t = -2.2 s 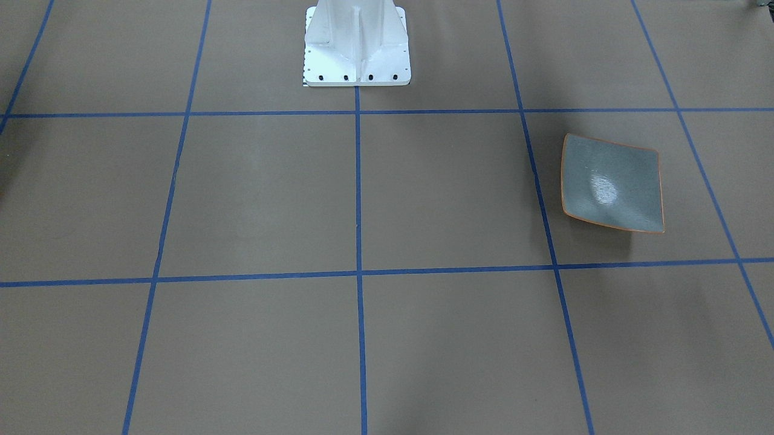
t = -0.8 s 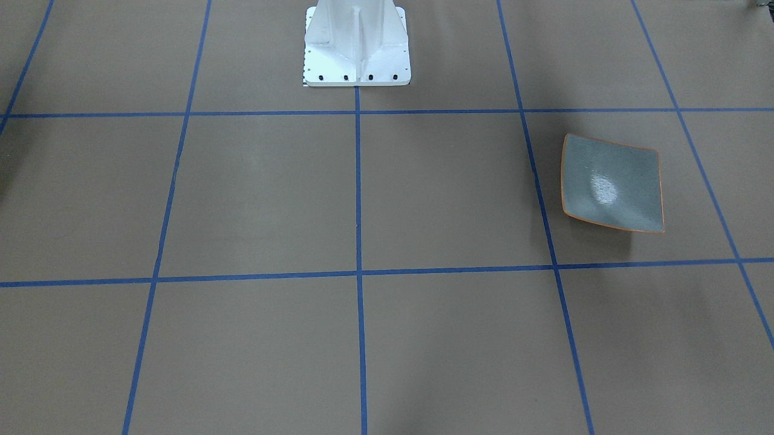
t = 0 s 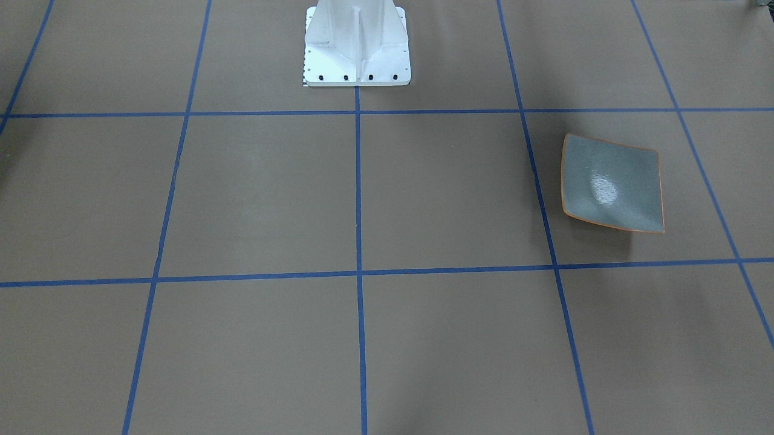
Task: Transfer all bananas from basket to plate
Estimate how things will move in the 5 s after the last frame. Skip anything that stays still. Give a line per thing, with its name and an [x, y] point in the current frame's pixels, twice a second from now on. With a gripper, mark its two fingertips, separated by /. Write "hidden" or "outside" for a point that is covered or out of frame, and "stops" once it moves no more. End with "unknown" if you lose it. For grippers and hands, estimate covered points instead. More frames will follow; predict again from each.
yellow banana: hidden hidden hidden [2, 163] [101, 175] [195, 180] [246, 160] [296, 139] [311, 133] stops
robot's left gripper: outside outside outside outside [749, 230]/[704, 219] [613, 235]/[573, 225] [484, 199]/[446, 188] [413, 166]/[375, 149] [356, 127]/[319, 106] [346, 119]/[310, 98] [336, 116]/[301, 96]
robot's right gripper: outside outside outside outside [98, 222]/[76, 224] [203, 200]/[183, 202] [279, 167]/[260, 170] [313, 153]/[294, 155] stops

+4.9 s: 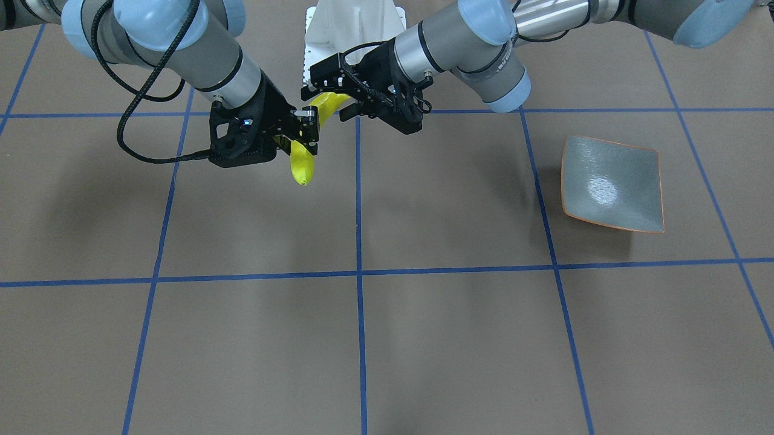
yellow banana: [311, 132] [310, 131] [310, 131] [310, 132] [312, 136] [314, 140] [363, 148] [435, 157] [508, 166] [565, 173] [597, 175]
robot's left gripper: [337, 117]/[302, 97] [331, 115]/[297, 96] [324, 114]/[296, 98] [314, 109]/[298, 99] [313, 108]/[298, 100] [316, 110]/[302, 102] [332, 122]/[319, 114] [408, 152]/[395, 144] [499, 151]/[486, 142] [570, 152]/[556, 144] [598, 155]/[584, 147]
robot's right gripper: [315, 150]/[296, 153] [316, 148]/[297, 151] [314, 147]/[296, 150] [314, 147]/[295, 151] [320, 145]/[292, 150] [325, 141]/[279, 150] [291, 154]/[245, 160] [235, 182]/[188, 183] [191, 207]/[142, 210] [163, 216]/[112, 221] [138, 222]/[87, 225]

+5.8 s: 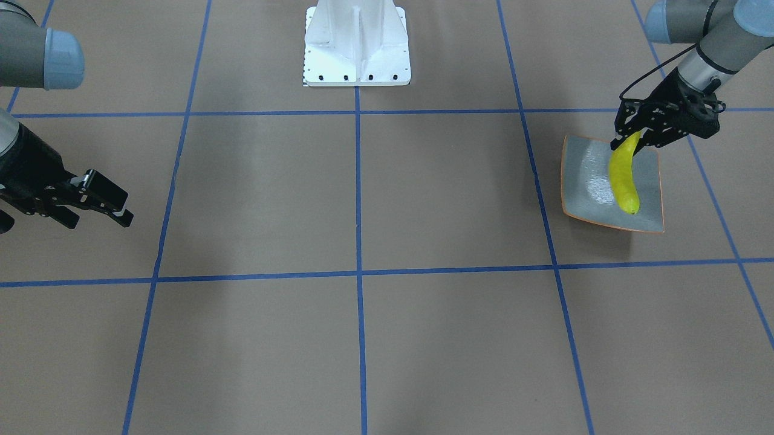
yellow banana: [623, 174] [623, 177] [617, 180] [610, 182] stops
robot's left gripper: [626, 155]/[611, 149] [627, 156]/[613, 151] [623, 161]/[608, 155] [634, 162]/[599, 148] [664, 163]/[627, 149] [687, 175]/[648, 162] [682, 178]/[643, 165] [677, 179]/[639, 166] [673, 181]/[635, 168] [669, 184]/[631, 171] [668, 188]/[630, 176]
robot's right gripper: [130, 223]/[80, 225] [129, 223]/[80, 224] [131, 220]/[82, 223] [131, 220]/[82, 222] [99, 223]/[47, 227] outside outside outside outside outside outside

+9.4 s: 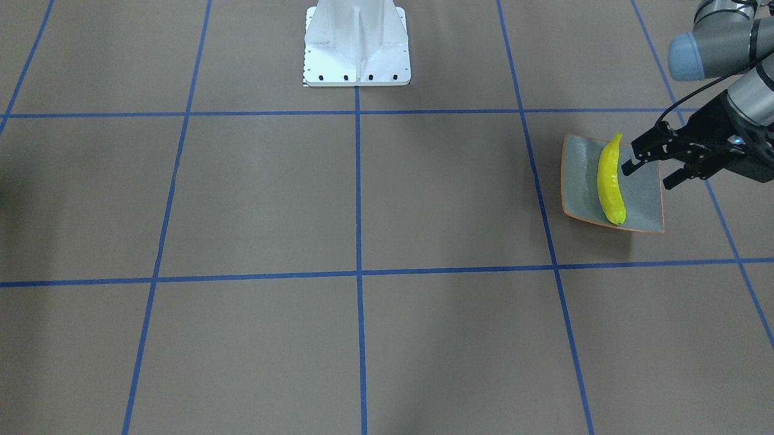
yellow banana with dark tips: hidden [50, 280] [175, 237] [293, 196] [307, 183] [321, 170] [325, 166] [324, 168] [323, 172] [338, 174] [394, 170]
robot's left gripper: [661, 187]/[623, 173] [603, 191]/[565, 178] [516, 179]/[476, 162] [421, 171]/[376, 149] [378, 175]/[334, 153] [362, 172]/[317, 151] [352, 172]/[308, 152] [340, 172]/[305, 158] [335, 175]/[313, 167] [336, 177]/[315, 169] [350, 178]/[330, 172]
robot's right gripper: outside outside [172, 287]/[152, 281] [289, 230]/[270, 226] [314, 206]/[294, 205] [318, 200]/[298, 199] [319, 200]/[299, 199] [319, 200]/[299, 199] [321, 196]/[300, 195] [328, 191]/[281, 190] [300, 205]/[252, 200]

